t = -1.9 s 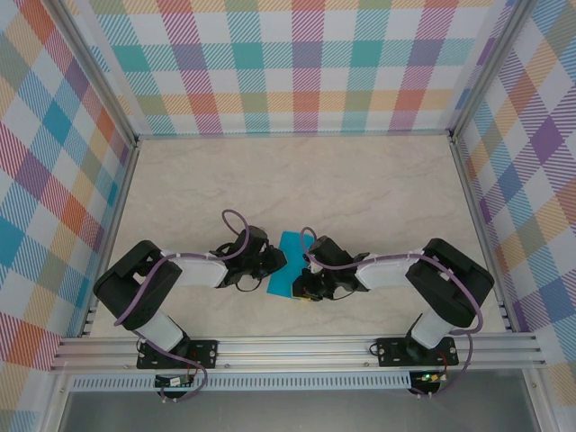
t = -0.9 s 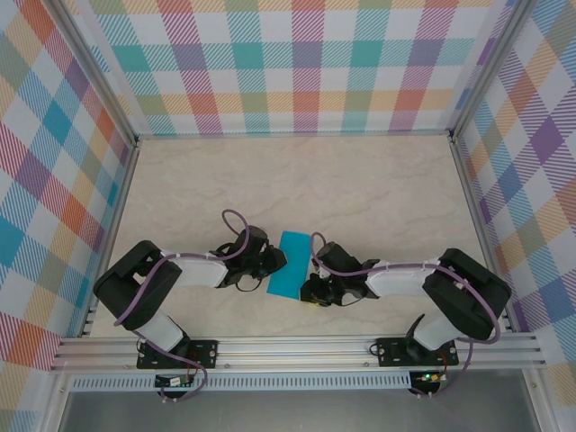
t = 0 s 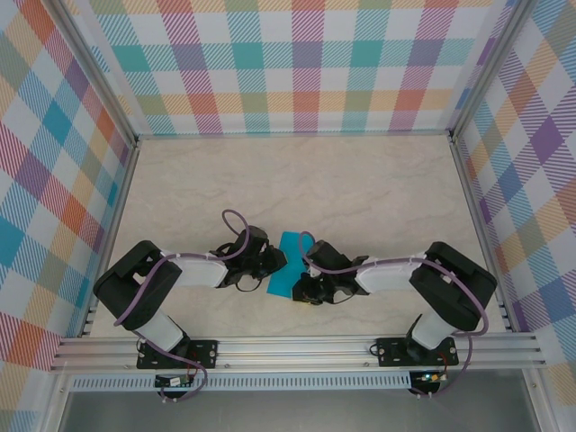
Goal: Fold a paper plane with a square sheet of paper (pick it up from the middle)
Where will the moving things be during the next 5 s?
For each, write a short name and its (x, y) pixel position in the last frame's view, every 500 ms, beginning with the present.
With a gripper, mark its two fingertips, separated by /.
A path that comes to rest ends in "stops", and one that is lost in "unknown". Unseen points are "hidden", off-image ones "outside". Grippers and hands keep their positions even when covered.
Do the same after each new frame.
blue sheet of paper: (291, 265) (291, 265) (290, 265) (289, 265) (288, 266) (287, 265) (289, 258) (308, 231) (327, 239) (312, 258) (307, 261)
robot's left gripper: (281, 263)/(284, 261) (281, 264)/(285, 262) (279, 265)/(283, 263) (279, 266)/(283, 263) (278, 266)/(283, 263) (274, 264)/(278, 262) (267, 261)/(272, 258) (240, 259)/(249, 253) (225, 266)/(236, 258) (215, 269)/(226, 260) (222, 272)/(234, 262)
robot's right gripper: (293, 299)/(296, 300) (306, 287)/(317, 291) (297, 271)/(308, 277) (299, 272)/(307, 277) (293, 269)/(300, 273) (290, 268)/(298, 273) (292, 269)/(295, 271) (314, 233)/(316, 233) (328, 236)/(329, 236) (292, 266)/(303, 263) (304, 261)/(312, 263)

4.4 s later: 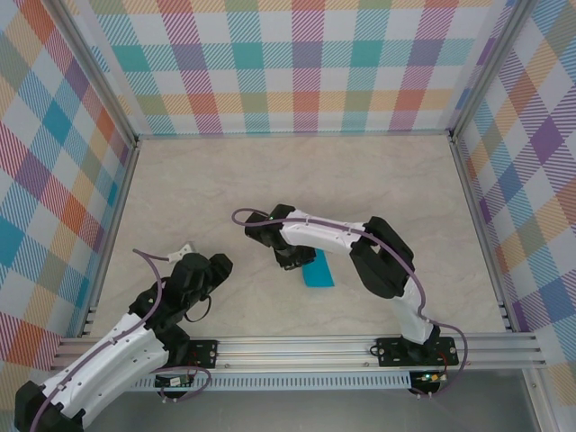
robot's left gripper: (216, 269)/(226, 260) (219, 271)/(230, 261) (236, 271)/(248, 262) (245, 267)/(257, 258) (278, 249)/(289, 244) (286, 248)/(295, 245) stops
robot's right gripper: (301, 262)/(308, 260) (298, 259)/(308, 260) (295, 272)/(300, 274) (288, 270)/(294, 274) (315, 253)/(323, 259) (313, 259)/(321, 264) (310, 259)/(318, 264) (314, 255)/(324, 260) (314, 259)/(321, 263) (307, 267)/(315, 270) (313, 276)/(323, 280)

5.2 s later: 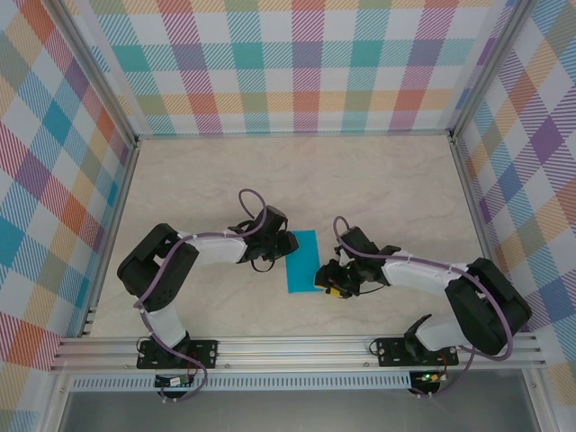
robot's left gripper: (287, 250)/(294, 246) (287, 250)/(294, 246) (287, 250)/(294, 246) (287, 250)/(294, 246) (285, 252)/(295, 248) (286, 259)/(303, 259) (308, 278)/(327, 289) (306, 274)/(315, 280) (306, 280)/(306, 280) (300, 276)/(300, 276) (301, 276)/(301, 276)
robot's right gripper: (316, 285)/(326, 290) (315, 283)/(324, 289) (310, 278)/(319, 284) (307, 262)/(318, 269) (312, 266)/(315, 269) (311, 266)/(313, 268) (310, 263)/(312, 265) (310, 264)/(313, 266) (311, 265)/(315, 268) (319, 254)/(327, 257) (308, 247)/(311, 248)

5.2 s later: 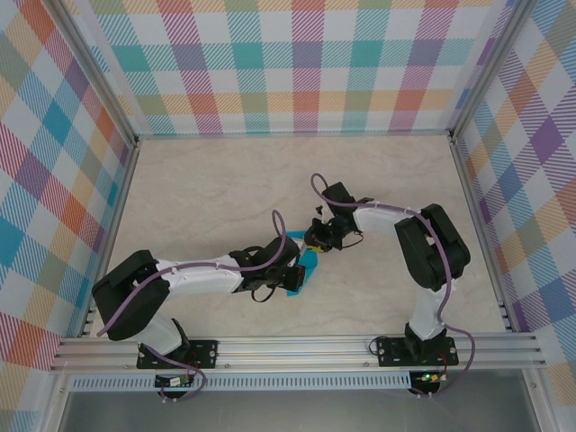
robot's left gripper: (301, 276)/(301, 276) (298, 275)/(298, 275) (295, 270)/(296, 271) (290, 271)/(291, 271) stops

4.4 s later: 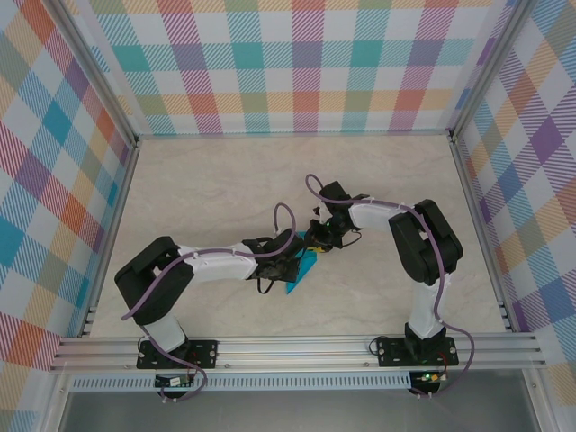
robot's right gripper: (306, 248)/(310, 250) (305, 248)/(310, 249) (324, 250)/(327, 251) (300, 284)/(300, 284) (289, 289)/(289, 289) (287, 288)/(287, 288) (286, 287)/(286, 287) (294, 288)/(294, 288) (291, 288)/(291, 288) (308, 270)/(308, 270) (309, 253)/(310, 253)

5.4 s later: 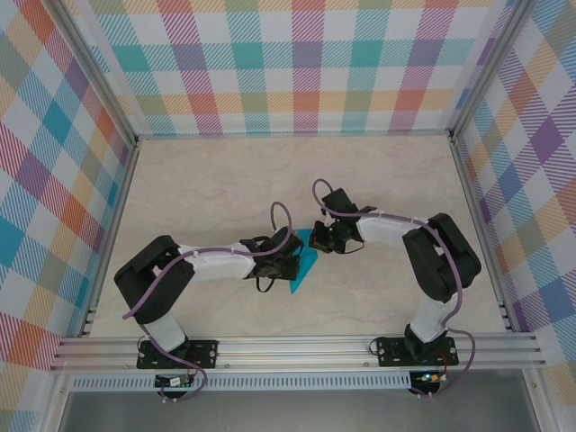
robot's right gripper: (311, 246)/(312, 246) (310, 247)/(311, 247) (310, 247)/(311, 247) (310, 247)/(311, 247) (310, 247)/(311, 247) (309, 247)/(311, 247) (313, 237)/(319, 239) (311, 265)/(311, 265) (303, 268)/(303, 268) (304, 271)/(304, 271) (309, 260)/(309, 260)

